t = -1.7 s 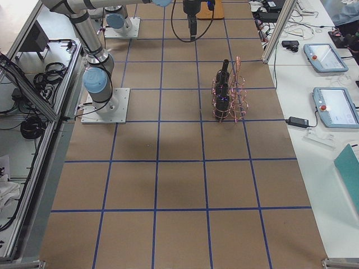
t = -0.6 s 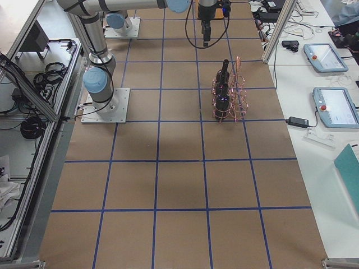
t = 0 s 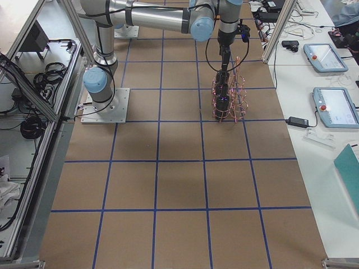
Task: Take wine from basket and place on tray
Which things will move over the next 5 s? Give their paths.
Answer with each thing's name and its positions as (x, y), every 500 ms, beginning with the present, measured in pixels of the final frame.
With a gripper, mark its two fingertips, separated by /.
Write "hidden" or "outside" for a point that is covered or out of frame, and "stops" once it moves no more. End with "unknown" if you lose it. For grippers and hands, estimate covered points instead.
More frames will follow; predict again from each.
dark wine bottle: (223, 88) (223, 88) (223, 88) (223, 88) (223, 86) (223, 84) (210, 74) (197, 64) (191, 55) (191, 49) (191, 45)
robot's right gripper: (222, 57)/(224, 69) (224, 69)/(227, 81) (224, 75)/(226, 83) (222, 77)/(224, 84) (221, 79)/(223, 84) (223, 74)/(224, 78) (216, 56)/(217, 60) (198, 48)/(199, 52) (190, 37)/(190, 40) (192, 31)/(191, 34) (191, 25)/(190, 28)

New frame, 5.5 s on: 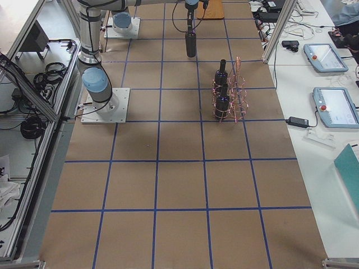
robot's left gripper: outside outside outside outside outside outside outside outside outside outside/(191, 7) (190, 13)/(190, 20)
robot's right gripper: (190, 27)/(190, 30) (189, 28)/(189, 31) (186, 27)/(186, 30) (185, 27)/(185, 30) (185, 28)/(185, 31) (186, 26)/(185, 32) (188, 20)/(187, 29) (191, 24)/(192, 34) (194, 26)/(196, 37) (195, 25)/(198, 35) (193, 22)/(197, 32)

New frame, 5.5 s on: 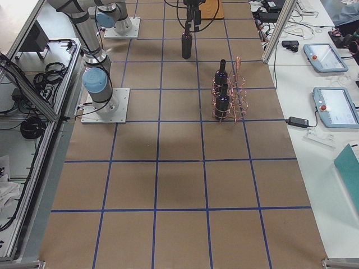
dark wine bottle: (187, 43) (187, 42) (187, 42) (187, 42) (194, 30) (200, 17) (206, 4) (208, 1) stops
robot's left gripper: (190, 20)/(190, 27) (190, 24)/(189, 30) (189, 26)/(189, 30) (189, 27)/(189, 30) (193, 19)/(193, 22) (204, 0)/(203, 3) outside outside stops

